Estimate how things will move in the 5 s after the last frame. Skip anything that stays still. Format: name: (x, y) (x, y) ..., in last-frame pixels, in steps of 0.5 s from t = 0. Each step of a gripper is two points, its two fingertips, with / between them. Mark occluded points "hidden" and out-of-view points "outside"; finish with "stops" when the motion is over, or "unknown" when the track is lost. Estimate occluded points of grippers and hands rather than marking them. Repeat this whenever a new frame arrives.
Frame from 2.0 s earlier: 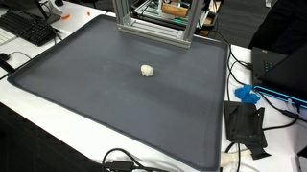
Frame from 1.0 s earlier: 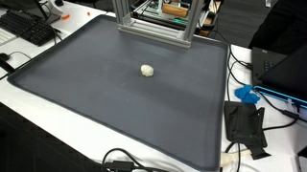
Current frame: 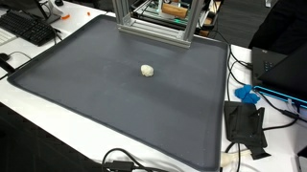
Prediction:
wooden roller: (175, 4) (171, 3) (166, 2) (162, 2) (158, 16) (152, 39) (147, 57) (143, 61) (143, 59) (143, 57) (144, 56)
black robot gripper: outside outside outside outside outside (139, 10)/(167, 13) (134, 32)/(159, 35) (131, 38)/(155, 41) (130, 37)/(154, 40) (131, 36)/(154, 39) (132, 35)/(154, 38)

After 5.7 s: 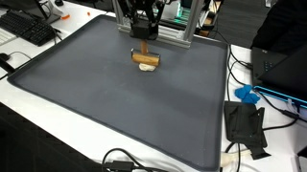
wooden roller: (145, 54) (148, 53) (150, 53) (150, 53) (150, 51) (149, 52) (148, 54) (148, 56) (149, 59) stops
black robot gripper: (132, 33)/(154, 37) (136, 35)/(158, 37) (139, 35)/(160, 37) (139, 35)/(160, 37) (138, 33)/(160, 34) (137, 32)/(160, 33) (136, 34)/(159, 35) (136, 37)/(160, 37) (136, 39)/(160, 39) stops

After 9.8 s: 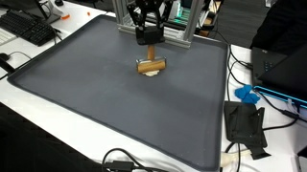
wooden roller: (151, 60) (152, 61) (153, 61) (153, 61) (152, 60) (152, 59) (151, 57) (150, 55) (149, 54) (149, 53) (148, 52)
black robot gripper: (139, 41)/(163, 39) (140, 42)/(164, 40) (140, 42)/(164, 40) (141, 41)/(164, 39) (141, 40)/(164, 39) (141, 39)/(164, 38) (140, 37)/(163, 36) (140, 35)/(162, 35) (139, 34)/(162, 34) (139, 32)/(161, 33) (138, 31)/(160, 32)

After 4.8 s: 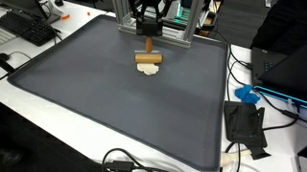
wooden roller: (149, 52) (148, 52) (148, 52) (148, 52) (150, 49) (155, 44) (157, 38) (159, 21) (165, 7) (173, 3) (175, 2)
black robot gripper: (139, 32)/(161, 32) (138, 31)/(160, 32) (138, 32)/(160, 32) (137, 32)/(159, 32) (138, 30)/(160, 30) (143, 27)/(163, 26) (144, 20)/(165, 18) outside outside outside outside

